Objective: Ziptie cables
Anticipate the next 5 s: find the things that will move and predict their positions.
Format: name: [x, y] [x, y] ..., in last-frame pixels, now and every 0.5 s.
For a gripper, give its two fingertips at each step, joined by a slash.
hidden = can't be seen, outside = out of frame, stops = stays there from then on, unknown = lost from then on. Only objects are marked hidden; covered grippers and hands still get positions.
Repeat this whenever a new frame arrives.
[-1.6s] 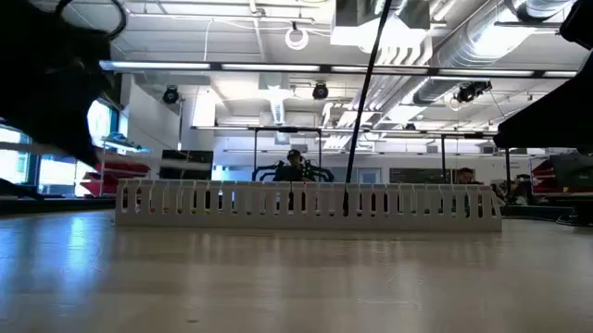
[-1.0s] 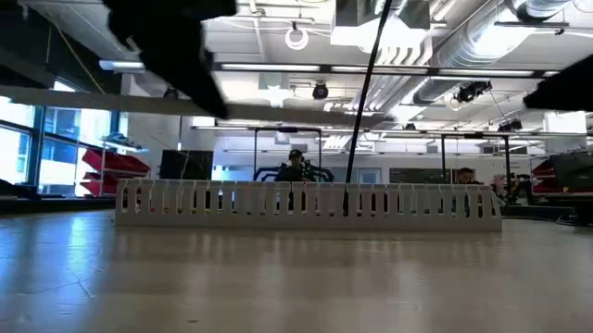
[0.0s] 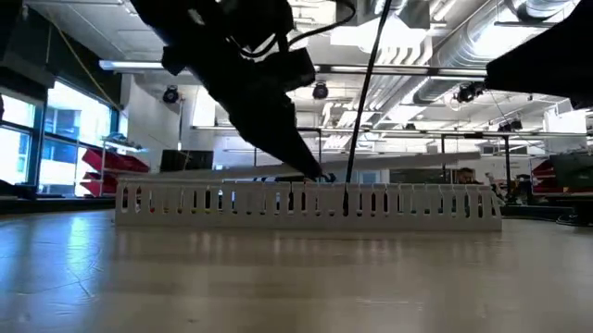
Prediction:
long gray duct cover: [302, 168] [306, 173] [309, 178] [310, 178] [318, 165] [309, 175] [313, 174] [317, 173] [317, 173] [313, 174] [310, 174]
left gripper: [322, 178]/[313, 173] [326, 180]/[316, 176] [330, 182]/[319, 178] [333, 182]/[322, 179] [337, 169]/[324, 164] [332, 181]/[321, 176] stops
right gripper: [487, 87]/[486, 68] [463, 104]/[459, 88] [439, 122]/[431, 108] [414, 150]/[403, 138] [414, 150]/[403, 138] [414, 151]/[403, 138] [415, 153]/[404, 140] [416, 155]/[405, 142] [418, 168]/[412, 163] [421, 171]/[416, 169] [423, 174]/[417, 172]

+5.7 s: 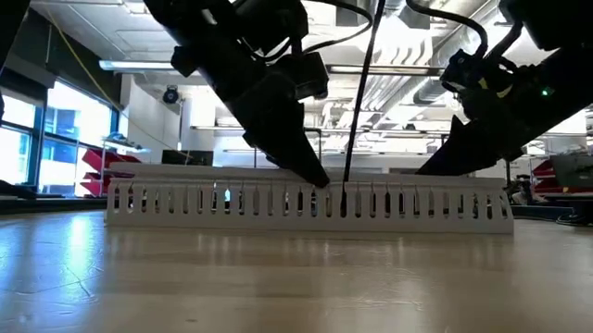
right gripper: [421, 176]/[415, 173] [421, 176]/[415, 173] [409, 167]/[405, 162] [398, 158]/[396, 153] [407, 177]/[394, 169] [414, 200]/[399, 187] [402, 201]/[392, 187] [375, 197]/[368, 183] [362, 208]/[359, 189] [378, 209]/[368, 190] [425, 203]/[408, 190]

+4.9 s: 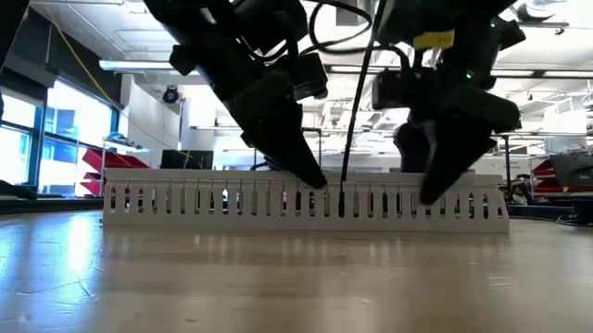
long gray duct cover: [304, 176] [304, 176] [304, 176] [302, 176] [300, 175] [300, 175] [299, 177] [296, 178] [292, 178] stops
slotted gray wiring duct: [305, 204] [305, 204] [305, 204] [303, 204] [301, 204] [301, 204] [300, 204] [297, 204] [293, 204] stops
black zip tie: [352, 118] [352, 118] [352, 118] [353, 118] [351, 118] [351, 118] [347, 118] [343, 118] [338, 118] stops
black cable bundle: [305, 202] [305, 202] [305, 202] [303, 202] [301, 202] [301, 202] [300, 202] [297, 202] [293, 202] stops
left gripper: [323, 188]/[314, 180] [324, 188]/[314, 180] [324, 188]/[314, 180] [324, 187]/[314, 180] [322, 186]/[312, 179] [322, 186]/[312, 179] [319, 187]/[311, 181] [318, 183]/[310, 179] [317, 177]/[310, 175] [313, 164]/[306, 162] [303, 150]/[298, 147]
right gripper: [425, 203]/[408, 190] [425, 203]/[408, 190] [434, 205]/[417, 191] [467, 213]/[449, 195] [460, 208]/[444, 192] [433, 177]/[424, 172] [430, 178]/[423, 176] [429, 180]/[421, 178] [426, 180]/[418, 178] [424, 180]/[416, 179] [421, 174]/[413, 171]

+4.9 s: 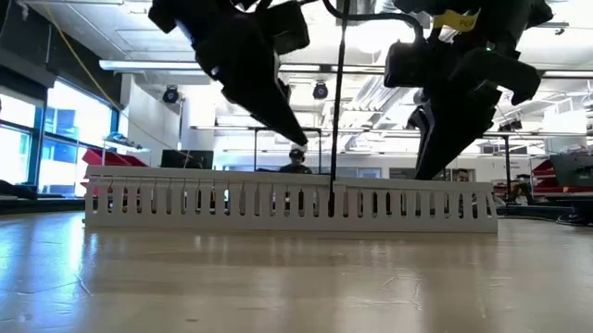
long gray duct cover: [289, 179] [294, 179] [293, 179] [292, 179] [290, 179] [290, 179] [290, 179] [290, 179] [293, 179] [296, 179] [301, 179]
left gripper: [306, 144]/[300, 142] [296, 166]/[293, 162] [295, 165]/[291, 161] [293, 155]/[289, 152] [285, 146]/[283, 143] [259, 141]/[263, 137] [258, 146]/[262, 142] [258, 149]/[266, 144] [222, 166]/[234, 162] [185, 182]/[202, 179] [188, 189]/[202, 184]
right gripper: [424, 180]/[416, 179] [413, 155]/[406, 153] [428, 164]/[406, 167] [431, 186]/[410, 181] [420, 198]/[400, 188] [364, 175]/[344, 176] [348, 192]/[341, 180] [348, 200]/[342, 184] [349, 191]/[341, 179] [349, 182]/[339, 175] [352, 184]/[342, 175]

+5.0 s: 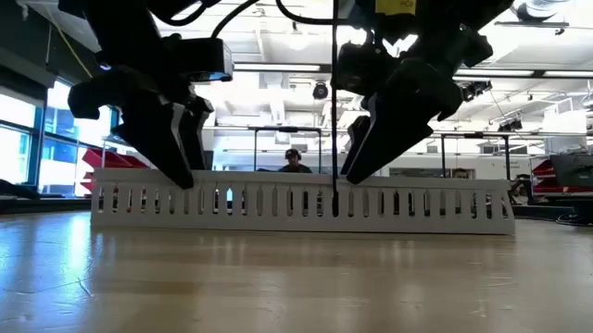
black zip tie: [335, 118] [337, 118] [337, 118] [336, 118] [344, 118] [326, 132] [305, 147] [288, 158] [290, 155] [300, 152] [346, 131]
left gripper: [188, 189]/[202, 184] [196, 188]/[210, 181] [151, 198]/[172, 189] [111, 213]/[139, 199] [119, 217]/[135, 203] [121, 218]/[137, 203] [119, 216]/[138, 202] [121, 200]/[142, 191] [138, 148]/[159, 154] [157, 174]/[164, 173] [160, 176]/[166, 174]
right gripper: [352, 184]/[342, 175] [335, 156]/[331, 152] [335, 157]/[331, 152] [335, 157]/[331, 153] [317, 136]/[313, 131] [223, 117]/[218, 103] [188, 150]/[182, 140] [159, 176]/[154, 170] [161, 175]/[155, 167] [166, 172]/[162, 155] [253, 123]/[248, 117]

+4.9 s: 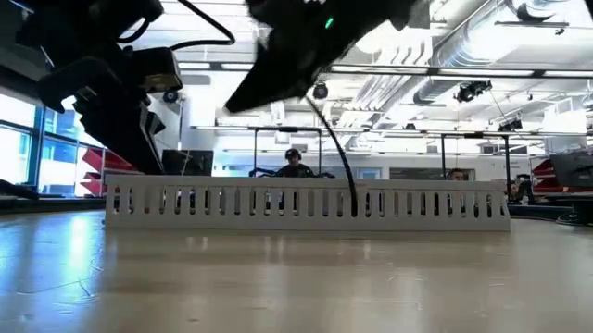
long gray duct cover: [306, 183] [309, 183] [303, 183] [314, 183] [325, 180] [320, 179] [300, 182] [300, 182] [284, 183] [270, 183] [270, 184]
slotted gray wiring duct: [307, 205] [309, 205] [304, 205] [314, 205] [325, 206] [320, 206] [300, 205] [300, 205] [284, 204] [270, 204] [270, 204]
black zip tie: [325, 123] [429, 165] [407, 147] [401, 143] [270, 179] [260, 170] [284, 181] hidden hidden hidden hidden
black cable bundle: [307, 203] [309, 203] [304, 203] [314, 203] [335, 205] [329, 205] [291, 203] [291, 203] [274, 203] [261, 203] [262, 203]
left gripper: [159, 176]/[166, 174] [163, 176]/[169, 174] [182, 142]/[186, 140] [177, 205]/[184, 201] [264, 166]/[269, 165] [231, 197]/[236, 195] [300, 164]/[305, 161] [266, 100]/[218, 105] [164, 174]/[174, 173] [190, 114]/[195, 113] [196, 94]/[202, 91]
right gripper: [231, 113]/[225, 107] [342, 164]/[337, 158] [339, 130]/[335, 126] [450, 174]/[442, 171] [478, 159]/[424, 135] [454, 183]/[438, 169] [292, 183]/[282, 174] [372, 166]/[367, 161] [382, 184]/[375, 179] [383, 150]/[378, 145] [332, 182]/[326, 176]

